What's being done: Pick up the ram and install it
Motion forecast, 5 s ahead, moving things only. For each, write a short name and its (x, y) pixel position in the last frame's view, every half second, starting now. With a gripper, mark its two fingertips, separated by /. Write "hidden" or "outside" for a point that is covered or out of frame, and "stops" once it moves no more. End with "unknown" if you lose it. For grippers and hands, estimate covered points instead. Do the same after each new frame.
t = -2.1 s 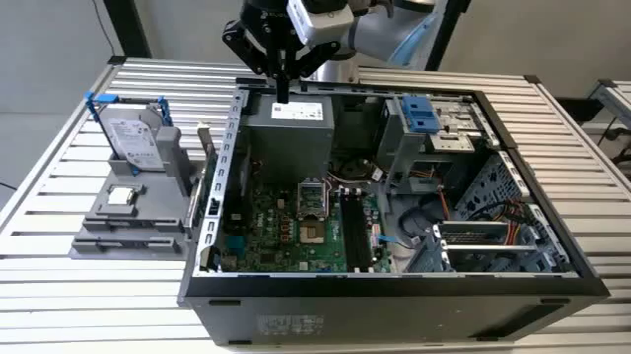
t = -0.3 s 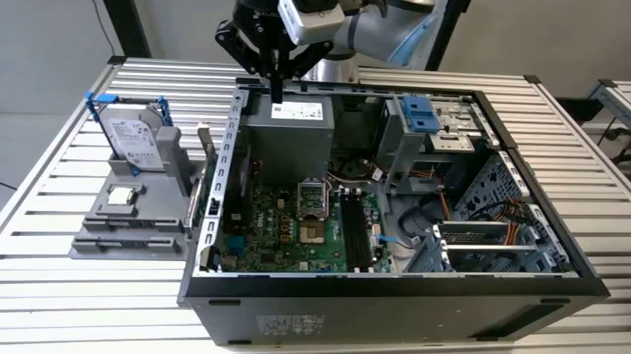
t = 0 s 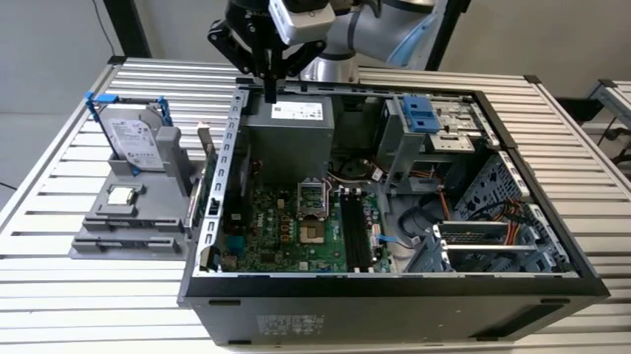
gripper: (273, 98)/(273, 98) (263, 98)/(263, 98) (250, 97)/(250, 97) (238, 97)/(238, 97) (212, 96)/(212, 96) (198, 96)/(198, 96) (185, 95)/(185, 95) (172, 95)/(172, 95) (157, 94)/(157, 94) (141, 94)/(141, 94) (127, 93)/(127, 93)

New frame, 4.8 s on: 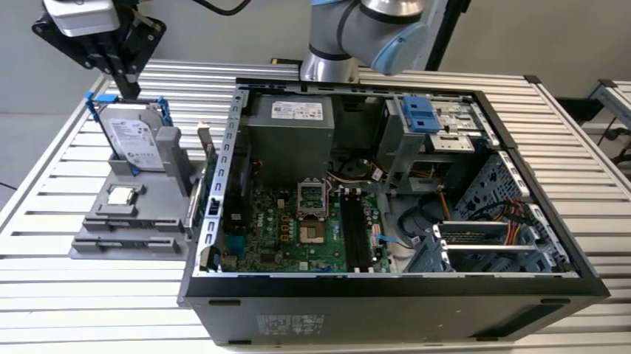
gripper: (132, 94)/(132, 94) (118, 93)/(118, 93) (105, 93)/(105, 93) (93, 92)/(93, 92) (91, 92)/(91, 92) (88, 97)/(88, 97) (81, 107)/(81, 107) (73, 119)/(73, 119) (64, 132)/(64, 132) (56, 143)/(56, 143) (55, 145)/(55, 145)

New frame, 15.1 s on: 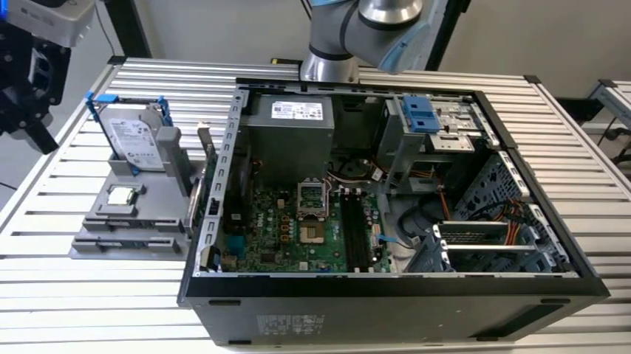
gripper: (46, 146)/(46, 146) (47, 145)/(47, 145) (47, 144)/(47, 144) (47, 144)/(47, 144) (47, 144)/(47, 144) (46, 144)/(46, 144) (46, 144)/(46, 144) (46, 144)/(46, 144) (46, 144)/(46, 144) (56, 108)/(20, 167) (56, 108)/(20, 167)

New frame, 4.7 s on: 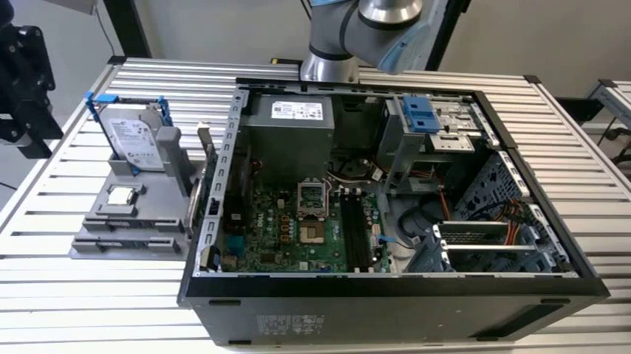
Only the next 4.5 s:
gripper: (56, 108)/(20, 167) (56, 108)/(20, 167) (62, 113)/(21, 171) (67, 114)/(26, 173) (71, 119)/(33, 178) (77, 125)/(41, 183) (81, 131)/(47, 189) (87, 137)/(54, 194) (91, 142)/(59, 199) (94, 146)/(63, 203)

